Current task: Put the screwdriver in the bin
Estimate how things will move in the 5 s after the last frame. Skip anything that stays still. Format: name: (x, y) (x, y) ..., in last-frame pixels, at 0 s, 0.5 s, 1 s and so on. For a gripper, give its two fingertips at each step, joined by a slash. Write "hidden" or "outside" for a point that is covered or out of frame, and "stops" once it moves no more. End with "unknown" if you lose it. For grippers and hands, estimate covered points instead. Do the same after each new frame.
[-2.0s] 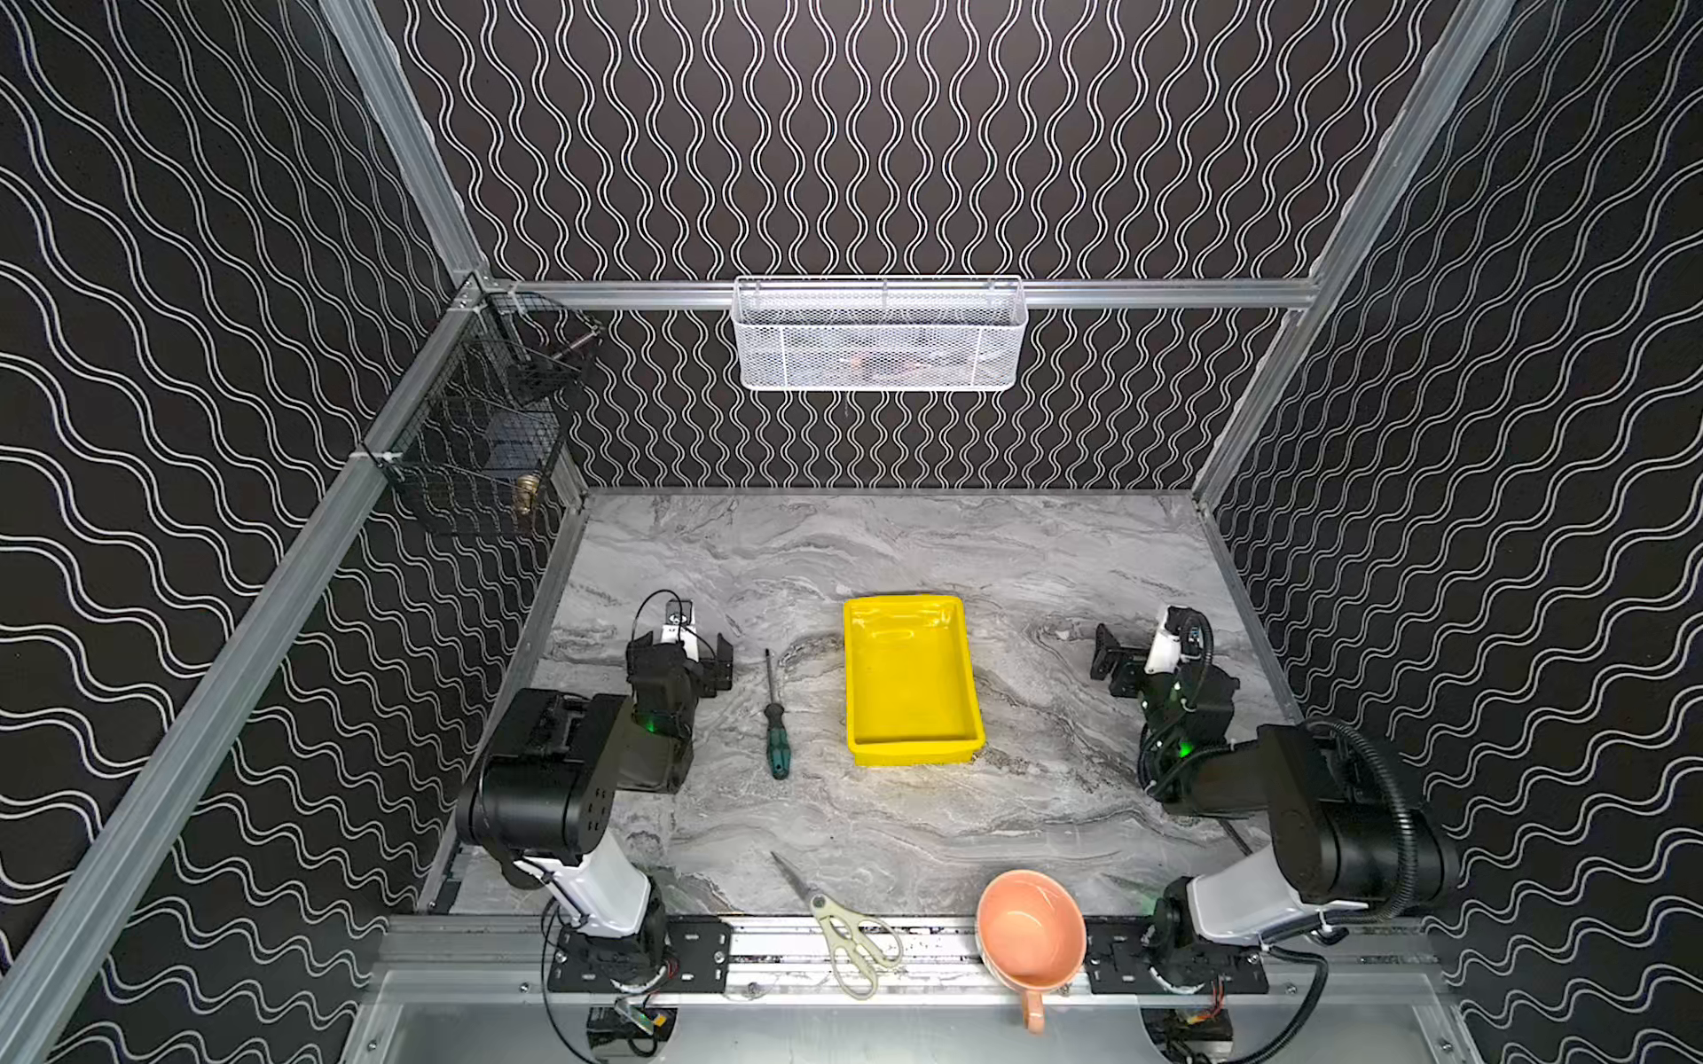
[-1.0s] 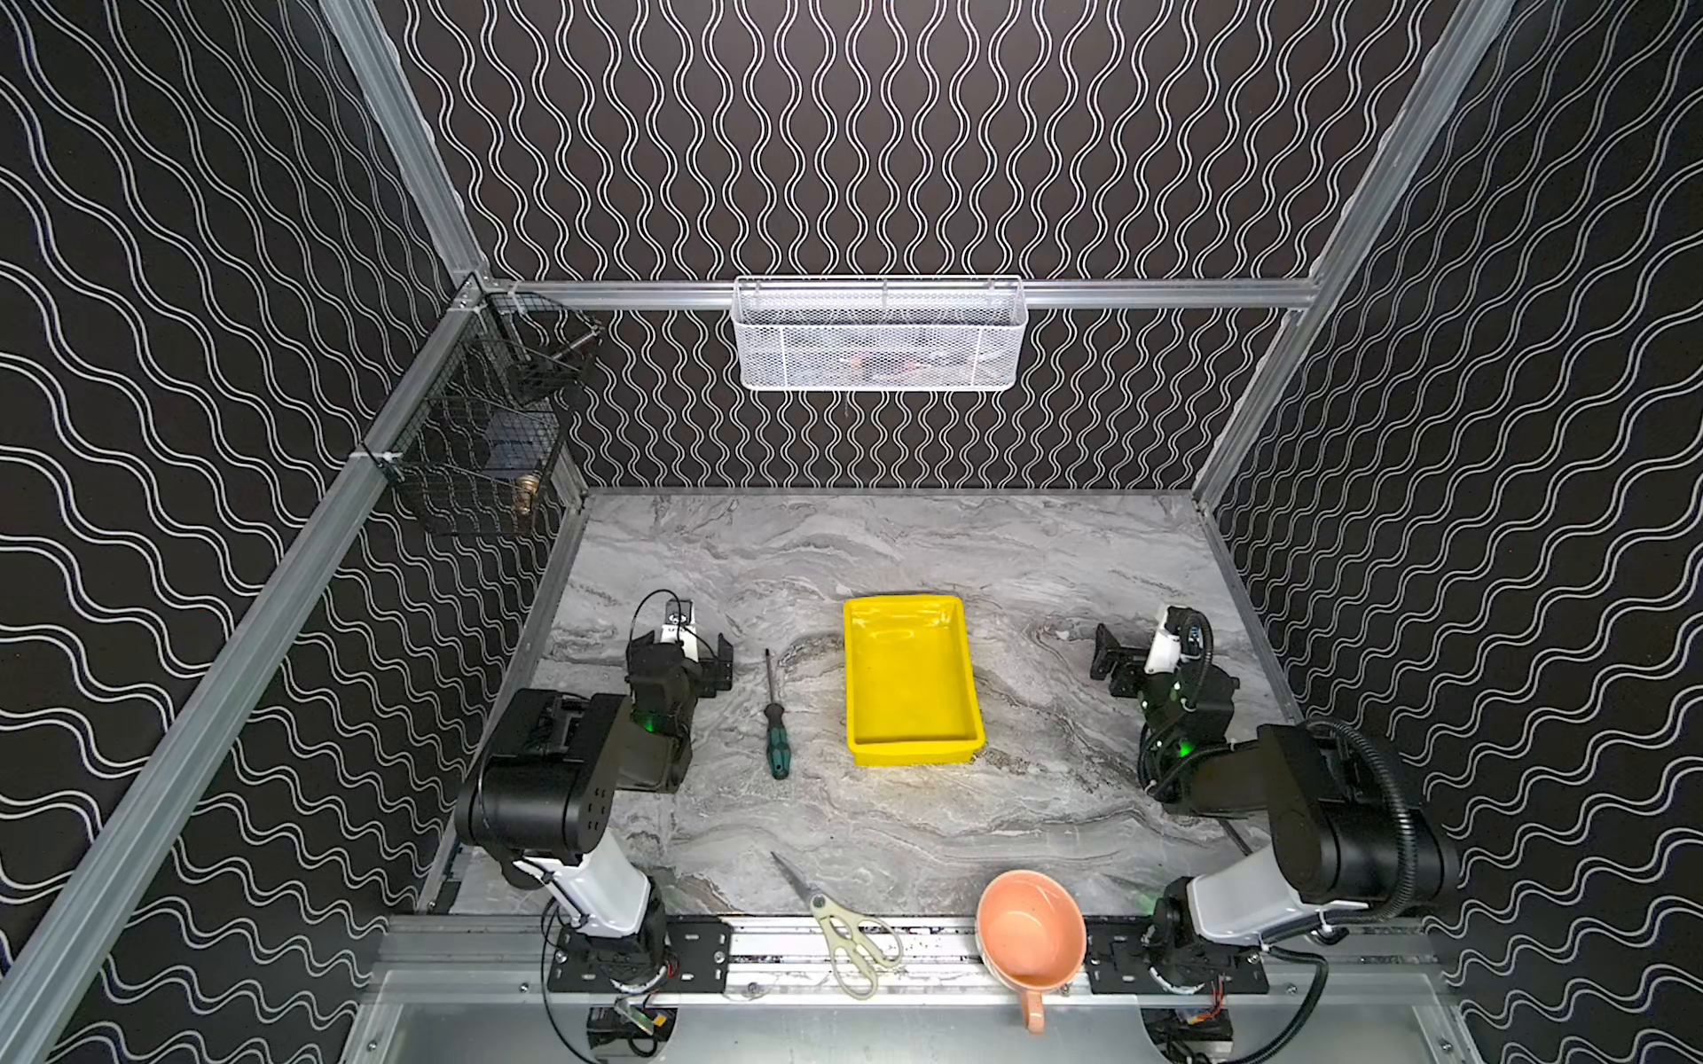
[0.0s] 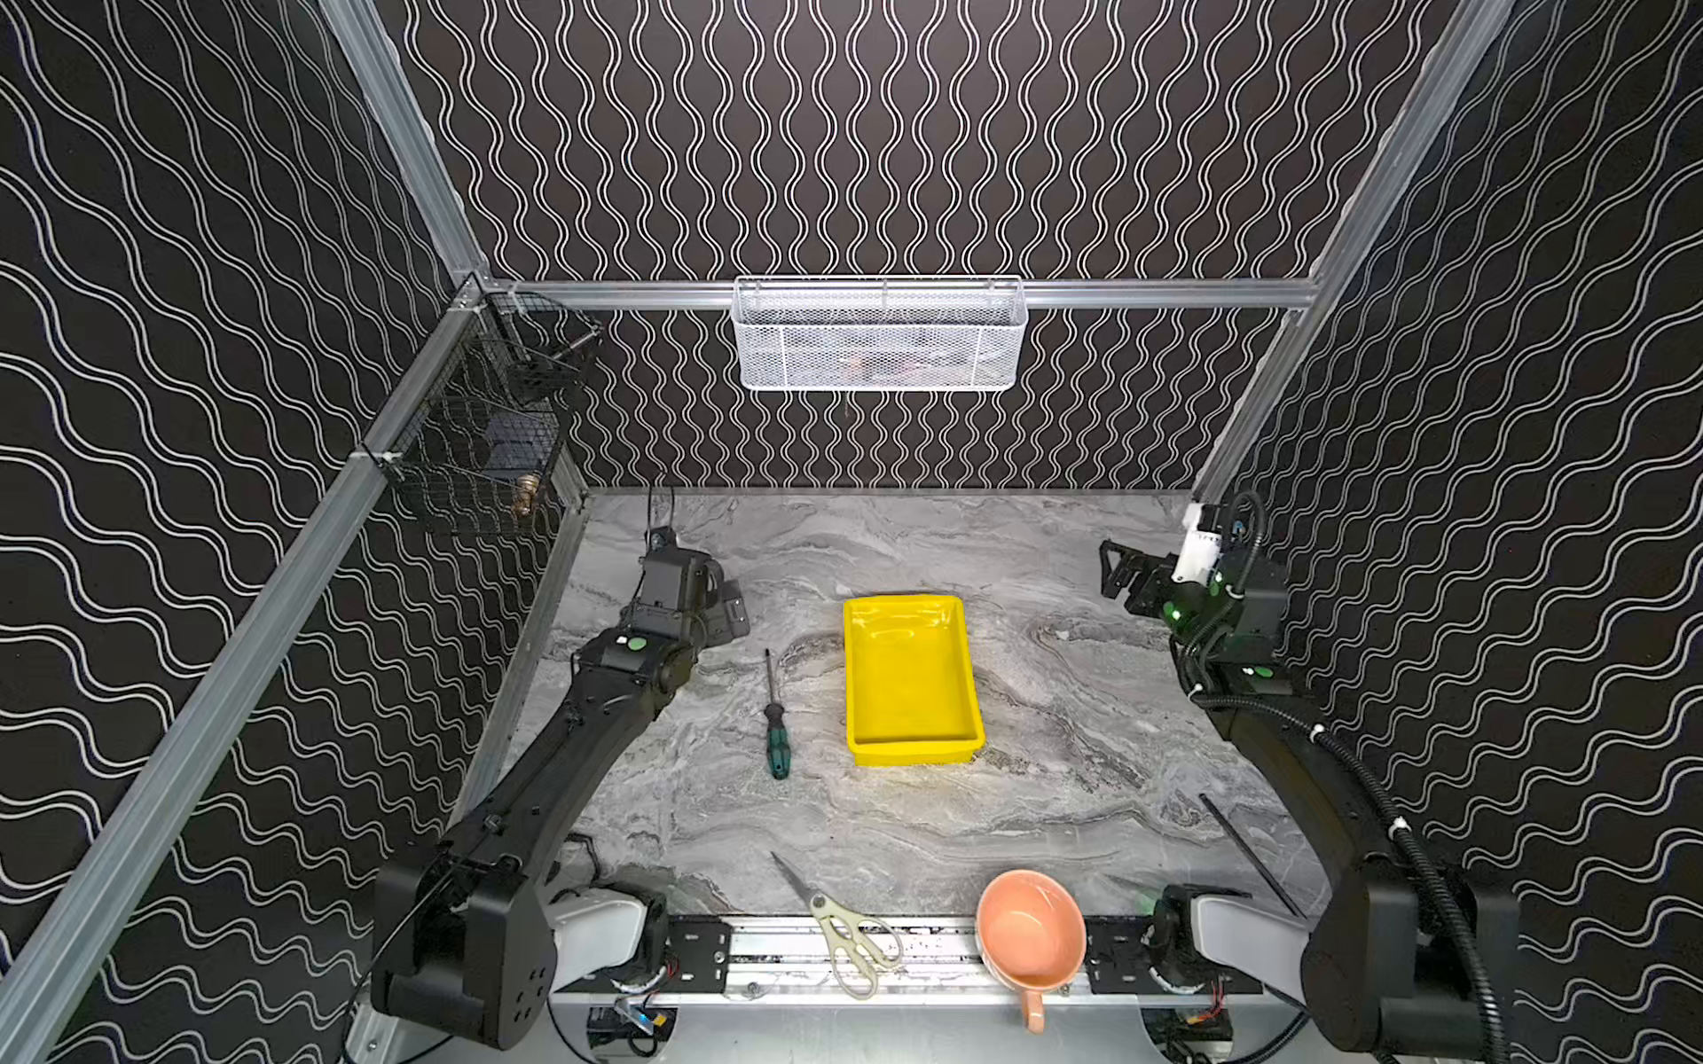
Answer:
green-handled screwdriver: (774, 718) (774, 718) (774, 718) (774, 718) (774, 718) (779, 718) (775, 720) (773, 721) (772, 720) (792, 700) (831, 674)
left gripper: (745, 630)/(737, 593) (783, 694)/(768, 665) (796, 725)/(753, 720) (796, 732)/(753, 731) (791, 732)/(757, 732) (792, 734)/(765, 734) (789, 736)/(766, 736) (785, 737)/(764, 737) (783, 736)/(762, 736) (803, 716)/(781, 715) (840, 689)/(819, 688)
right gripper: (1104, 591)/(1104, 545) (1055, 628)/(1037, 592) (1037, 641)/(1013, 610) stops

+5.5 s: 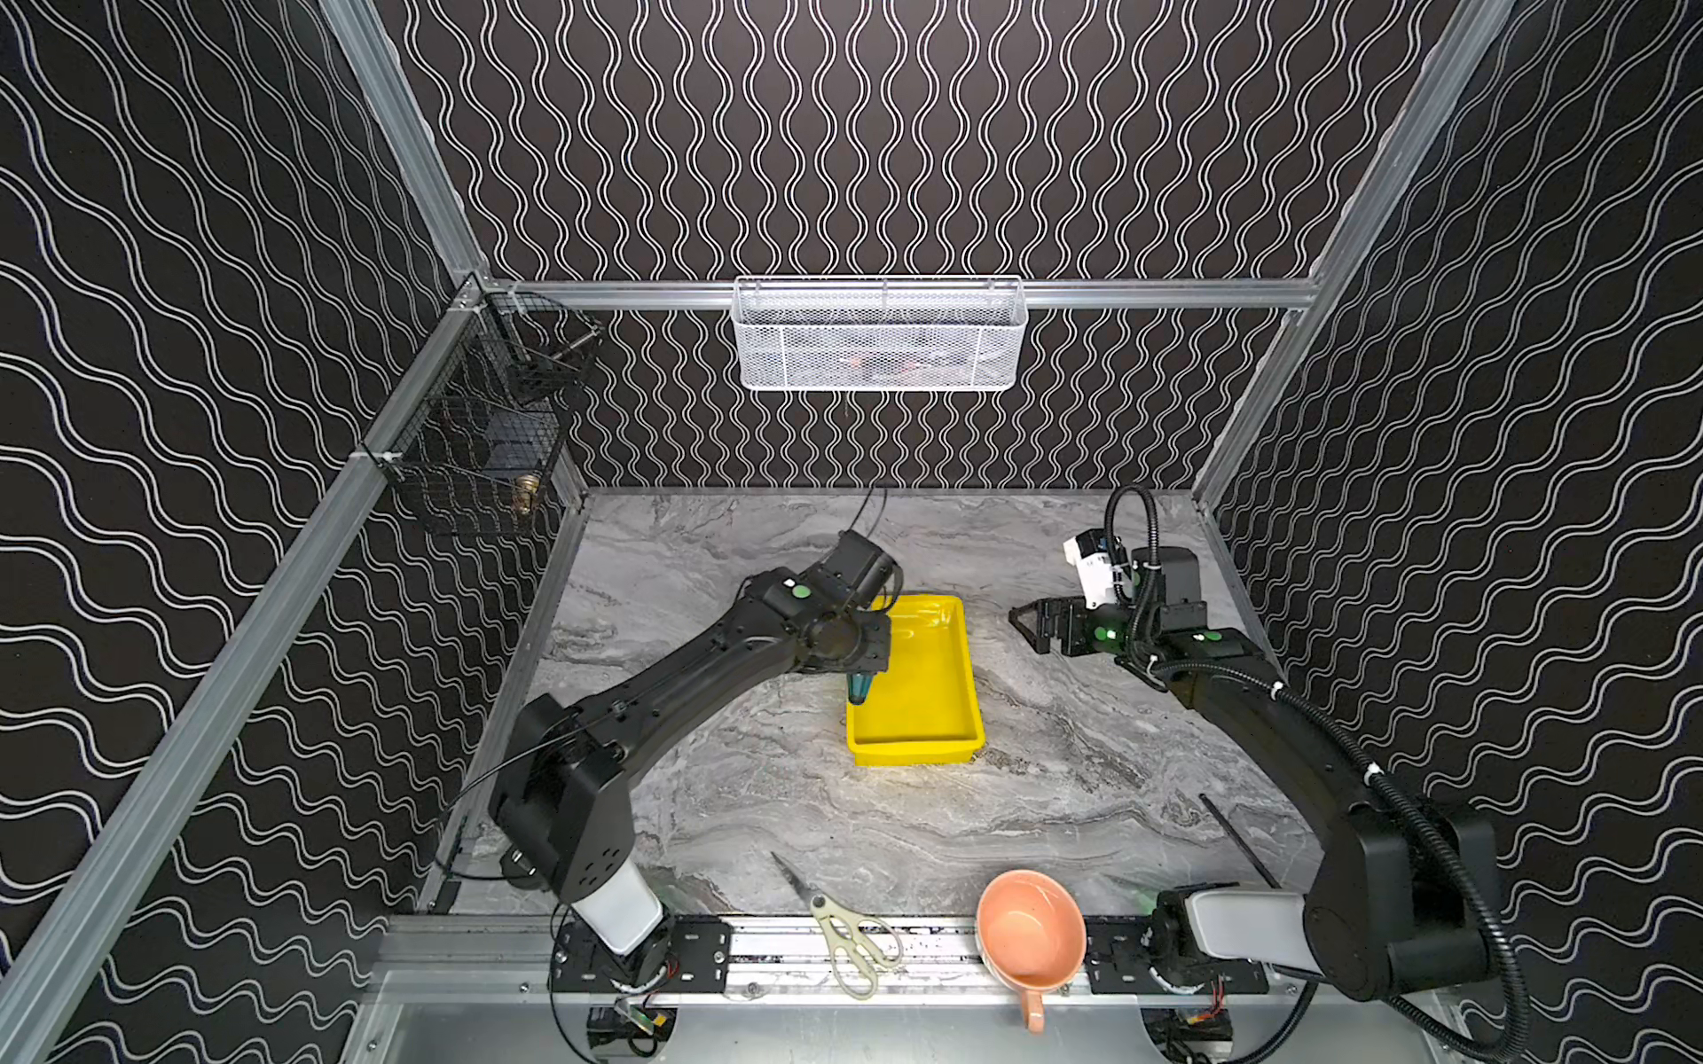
green-handled screwdriver: (868, 649) (903, 664) (910, 675) (913, 687) stops
left gripper: (876, 665)/(854, 662) (911, 680)/(890, 677) (918, 691)/(897, 688) (921, 709)/(899, 703) (921, 716)/(896, 708) (923, 723)/(889, 713) (933, 714)/(891, 700) (946, 678)/(904, 667) (858, 676)/(833, 653) (762, 676)/(757, 639) (717, 690)/(716, 644)
right gripper: (1032, 646)/(1009, 614) (1032, 646)/(1009, 614) (1032, 646)/(1008, 615) (1032, 646)/(1006, 617) (1032, 646)/(1006, 617) (1032, 646)/(1008, 617) (1032, 646)/(1009, 615) (1037, 641)/(1013, 609) (1067, 647)/(1057, 610) (1099, 653)/(1103, 611) (1102, 677)/(1111, 631)

